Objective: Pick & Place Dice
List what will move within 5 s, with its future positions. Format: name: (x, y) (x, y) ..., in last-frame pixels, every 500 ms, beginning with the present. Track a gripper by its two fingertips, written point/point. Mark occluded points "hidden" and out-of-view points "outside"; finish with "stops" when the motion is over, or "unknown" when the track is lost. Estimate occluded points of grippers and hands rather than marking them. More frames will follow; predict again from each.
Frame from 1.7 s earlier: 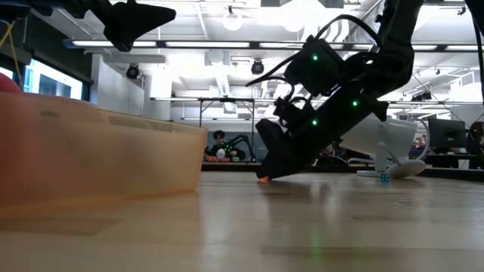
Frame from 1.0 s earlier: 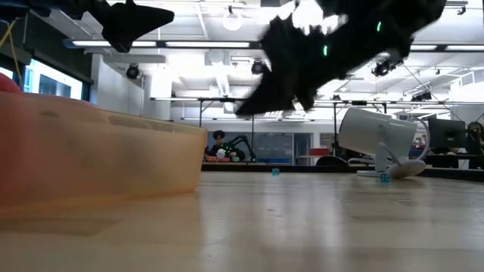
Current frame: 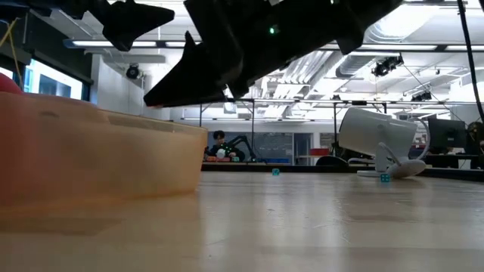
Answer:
small orange die: (155, 104) (155, 146) (154, 187) stops
small blue die: (385, 178) (385, 178) (385, 178) (385, 178) (385, 178) (385, 178) (385, 178) (385, 178) (385, 178) (379, 178) (375, 179)
robot's right gripper: (147, 99)/(155, 101) (139, 97)/(159, 101) (156, 96)/(178, 96) (281, 101)/(298, 98) (369, 143)/(396, 135) (374, 173)/(402, 165) (357, 169)/(385, 165) (358, 180)/(386, 175) (361, 184)/(390, 180) (366, 184)/(389, 182) (375, 184)/(378, 183)

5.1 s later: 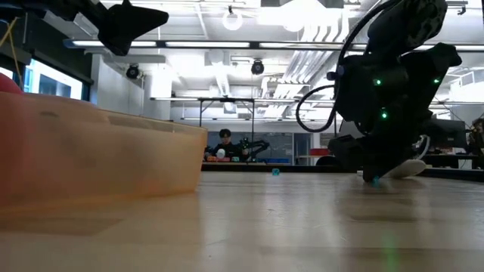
small orange die: (154, 187) (154, 187) (154, 187) (156, 187) (165, 186) (171, 186) stops
small blue die: (375, 179) (258, 79) (161, 62) (136, 99) hidden hidden hidden hidden hidden hidden hidden
robot's left gripper: (168, 4)/outside (168, 4)/outside (168, 3)/outside (168, 3)/outside (168, 3)/outside (168, 3)/outside (168, 4)/outside (168, 5)/outside (166, 14)/outside stops
robot's right gripper: (374, 182)/(376, 181) (254, 88)/(256, 89) (161, 63)/(163, 65) (132, 98)/(144, 102) (126, 96)/(158, 105) (129, 101)/(160, 108) (223, 87)/(249, 85) (248, 137)/(270, 137) (258, 160)/(280, 157) (262, 165)/(284, 163) (264, 177)/(284, 174)

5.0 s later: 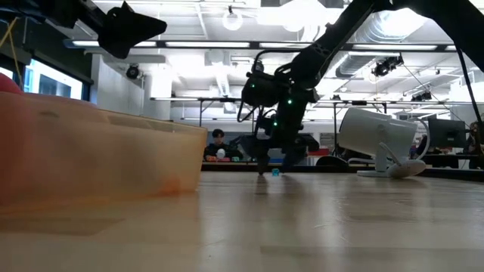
small blue die: (275, 172) (268, 173) (268, 172) (268, 172) (268, 172) (268, 168) (235, 127) (180, 81) (156, 78) (155, 90) (157, 96)
robot's right gripper: (264, 177)/(284, 174) (270, 176)/(275, 176) (265, 176)/(278, 175) (263, 172)/(275, 172) (266, 171)/(274, 171) (268, 168)/(270, 168) (238, 129)/(240, 129) (179, 73)/(181, 74) (156, 81)/(158, 84) (140, 78)/(153, 94) (136, 74)/(157, 98)

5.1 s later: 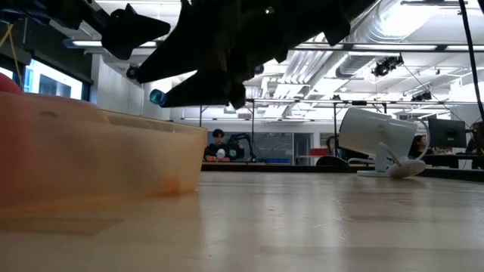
translucent orange container: (92, 153) (95, 153) (94, 153) (94, 153) (101, 154) (121, 154) (140, 155) (186, 156) (239, 157) stops
large red die: (4, 141) (7, 139) (14, 140) (14, 140) (31, 141) (74, 143) (116, 145) (178, 148) (231, 150) stops
large orange die: hidden hidden hidden hidden hidden hidden hidden (105, 151) (166, 152) stops
robot's left gripper: (170, 16)/outside (170, 16)/outside (170, 17)/outside (170, 17)/outside (170, 17)/outside (169, 17)/outside (163, 13)/outside (163, 13)/outside (163, 12)/outside outside outside
robot's right gripper: (138, 80)/(158, 102) (139, 121)/(159, 133) (140, 114)/(158, 113) (151, 114)/(151, 114) (170, 128)/(170, 128) (186, 146)/(186, 146) (229, 140)/(229, 140) (308, 146)/(308, 145) (325, 106)/(325, 106) (351, 22)/(351, 22) (373, 41)/(373, 41)

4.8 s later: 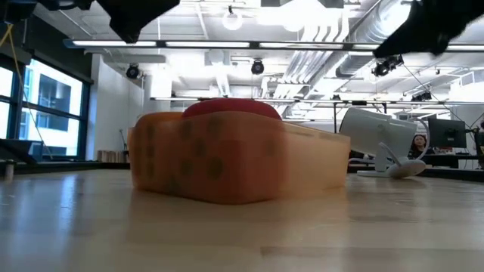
robot's left gripper: outside outside outside outside (188, 5)/outside (139, 14)/outside (135, 38)/(110, 16) (122, 61)/(119, 58) (112, 95)/(111, 94) (112, 70)/(110, 70) (107, 62)/(105, 61)
robot's right gripper: (371, 55)/(371, 55) (373, 76)/(373, 76) (380, 87)/(380, 87) (384, 62)/(384, 62) (380, 76)/(380, 76) stops

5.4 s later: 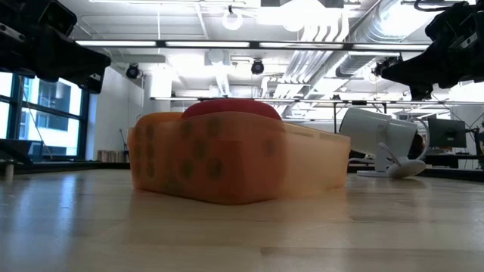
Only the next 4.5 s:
robot's left gripper: (107, 63)/(105, 62) (99, 35)/(97, 34) (96, 13)/(94, 11) stops

